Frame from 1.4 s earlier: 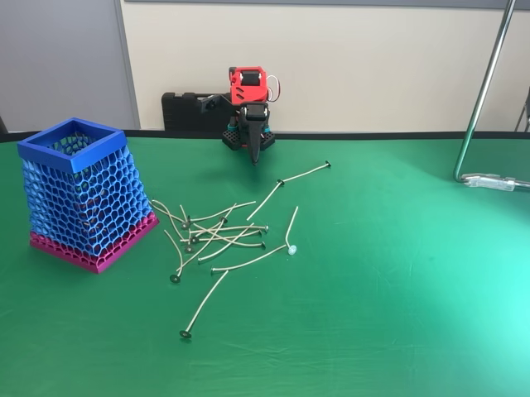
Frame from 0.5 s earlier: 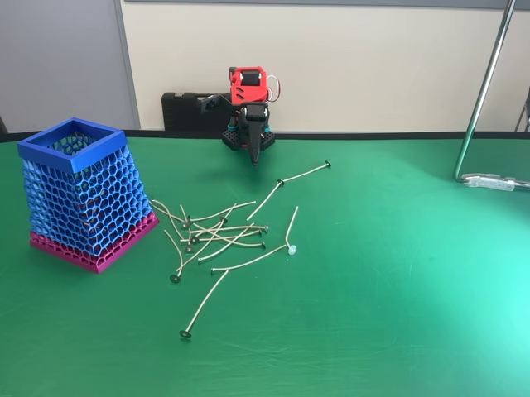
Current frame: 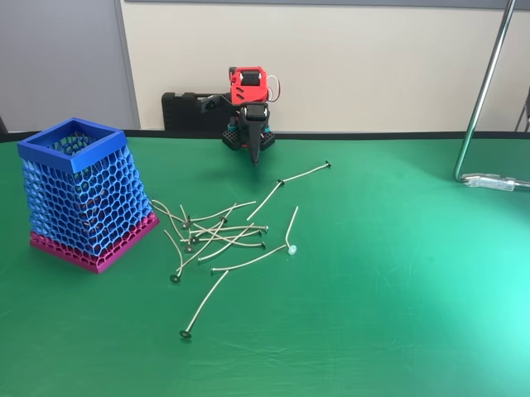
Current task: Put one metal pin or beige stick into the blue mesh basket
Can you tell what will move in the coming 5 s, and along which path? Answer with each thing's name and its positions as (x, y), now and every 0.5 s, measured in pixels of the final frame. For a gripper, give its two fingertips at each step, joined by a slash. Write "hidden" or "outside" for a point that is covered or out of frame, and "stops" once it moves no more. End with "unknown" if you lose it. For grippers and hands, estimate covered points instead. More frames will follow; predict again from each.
gripper: (254, 166)/(254, 166) (254, 166)/(254, 166) (254, 166)/(254, 166) (254, 166)/(254, 166) (254, 167)/(254, 167) (258, 155)/(258, 155) (262, 146)/(262, 146) (248, 148)/(248, 148) (241, 160)/(241, 160) (253, 177)/(253, 177) (253, 203)/(254, 203)

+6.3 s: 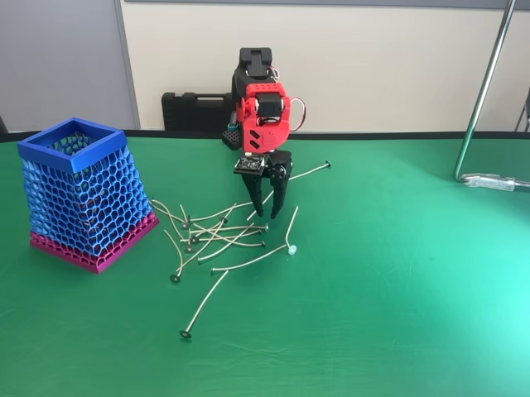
beige stick with metal base: (229, 229) (229, 229) (229, 229) (229, 230) (228, 223) (226, 213) (233, 208) (248, 170) (246, 118) (211, 75) (147, 59)
beige stick with metal base: (203, 246) (203, 246) (203, 246) (203, 246) (202, 244) (200, 240) (205, 235) (230, 199) (252, 182) (254, 205) (255, 206)
beige stick with metal base: (228, 239) (228, 239) (228, 239) (228, 240) (226, 237) (223, 232) (229, 231) (234, 229) (234, 238) stops
gripper: (262, 217)/(273, 219) (261, 222)/(271, 224) (259, 225)/(271, 227) (260, 227)/(271, 229) (260, 228)/(270, 230) (260, 228)/(260, 228) (268, 223)/(268, 223) (284, 186)/(284, 186) (285, 117)/(285, 117) (225, 70)/(225, 70) (150, 43)/(150, 43)

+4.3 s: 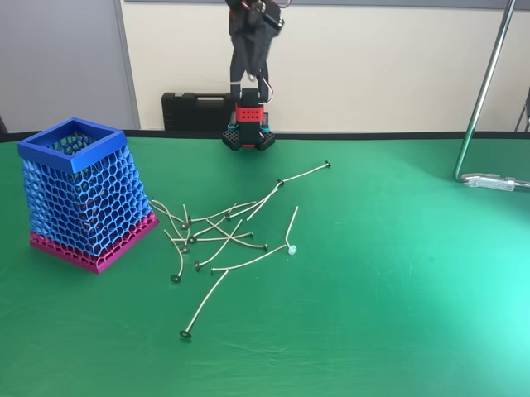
beige stick with metal base: (237, 81) (172, 65) (117, 56) (99, 76) (81, 96) (66, 112) hidden hidden hidden hidden hidden
gripper: (253, 79)/(254, 79) (176, 51)/(176, 51) (108, 46)/(108, 46) (58, 77)/(58, 77) (57, 98)/(57, 98) (61, 109)/(61, 109) (61, 113)/(63, 109) (78, 128)/(78, 128) (139, 131)/(139, 131) (195, 116)/(195, 116) (235, 149)/(235, 149)

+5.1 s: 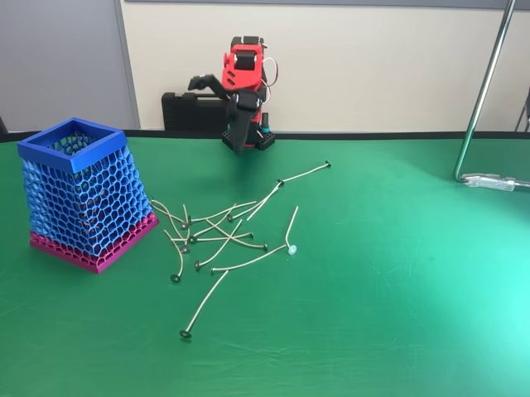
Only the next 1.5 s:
gripper: (238, 155)/(238, 155) (249, 169)/(249, 169) stops

